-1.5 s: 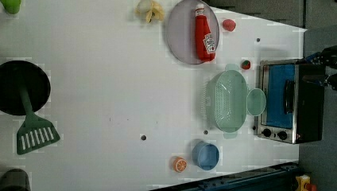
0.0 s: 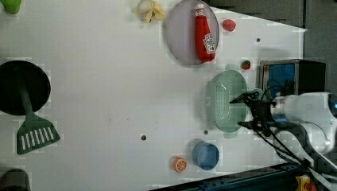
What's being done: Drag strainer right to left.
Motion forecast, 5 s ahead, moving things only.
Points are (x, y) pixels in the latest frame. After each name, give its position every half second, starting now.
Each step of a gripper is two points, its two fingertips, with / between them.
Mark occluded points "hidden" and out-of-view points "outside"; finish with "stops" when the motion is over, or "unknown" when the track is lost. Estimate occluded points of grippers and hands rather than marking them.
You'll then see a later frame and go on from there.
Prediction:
green oval strainer: (227, 101) (227, 102) (226, 102) (220, 102) (209, 101) (196, 103) (186, 102) (171, 99) (155, 100) (142, 101) (131, 103)
black robot gripper: (230, 102)/(237, 123) (221, 98)/(227, 120) (212, 93)/(216, 116) (206, 90)/(207, 115) (195, 89)/(197, 116) (177, 91)/(180, 116) (169, 87)/(171, 115) (151, 86)/(155, 114) (134, 86)/(138, 114) (119, 86)/(122, 115) (110, 89)/(114, 117)

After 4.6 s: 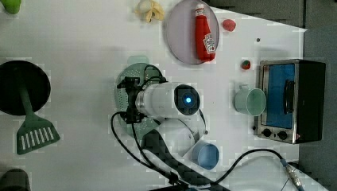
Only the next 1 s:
green oval strainer: (140, 101) (130, 104) (130, 100)
black robot gripper: (117, 87)/(121, 115) (109, 89)/(113, 117) (111, 94)/(115, 121)

